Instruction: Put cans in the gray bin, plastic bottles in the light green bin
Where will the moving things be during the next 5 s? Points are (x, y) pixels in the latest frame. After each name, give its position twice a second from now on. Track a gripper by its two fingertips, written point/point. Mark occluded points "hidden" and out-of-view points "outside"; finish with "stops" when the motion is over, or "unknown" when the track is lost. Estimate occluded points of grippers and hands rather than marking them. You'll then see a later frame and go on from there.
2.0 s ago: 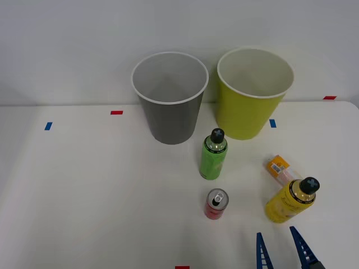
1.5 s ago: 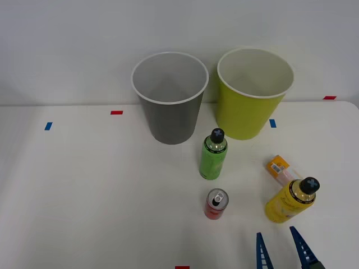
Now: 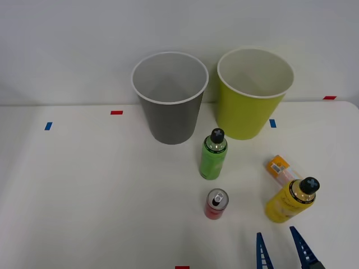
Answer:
robot's right gripper: (261, 235)/(291, 230) (261, 235)/(291, 230) (261, 235)/(291, 230) (261, 235)/(291, 230) (261, 235)/(291, 230) (264, 228)/(293, 221) (275, 217)/(321, 215) (293, 222)/(342, 228) (282, 223)/(330, 228) (281, 223)/(328, 229) (277, 215)/(323, 221)

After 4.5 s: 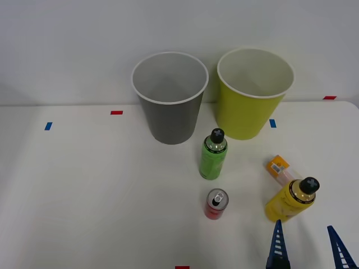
yellow plastic bottle with black cap: (291, 201) (291, 201) (291, 201) (291, 201) (291, 201) (291, 201) (290, 200) (291, 200) (291, 180) (295, 152) (301, 115)
robot's right gripper: (281, 223)/(328, 229) (275, 214)/(321, 220) (271, 195)/(315, 200) (268, 185)/(310, 189) (270, 180)/(313, 184) (271, 178)/(314, 183) (283, 180)/(299, 182) (288, 180)/(296, 181) (288, 169)/(297, 169) (289, 130)/(298, 131) (297, 94)/(306, 95)

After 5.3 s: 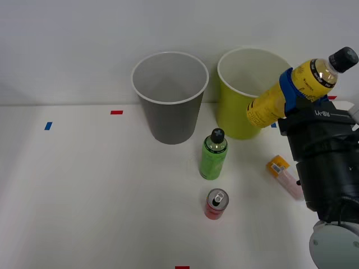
yellow plastic bottle with black cap: (298, 91) (294, 57) (288, 39) (284, 37) (278, 42) (277, 39) (252, 76) (237, 99) stops
robot's right gripper: (295, 67)/(303, 69) (288, 36)/(296, 38) (290, 9)/(298, 12) (282, 17)/(290, 18) (275, 22)/(283, 23) (272, 21)/(284, 22) (262, 15)/(299, 20) (266, 17)/(304, 23) (296, 52)/(337, 60) (307, 103)/(351, 112) (293, 146)/(339, 151)

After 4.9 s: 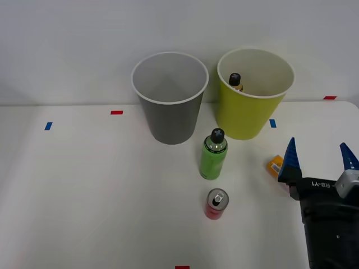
robot's right gripper: (295, 142)/(341, 147) (292, 173)/(338, 179) (299, 193)/(348, 196) (303, 204)/(353, 207) (309, 215)/(358, 220) (299, 238)/(342, 241) (280, 244)/(321, 242) (269, 243)/(309, 236) stops

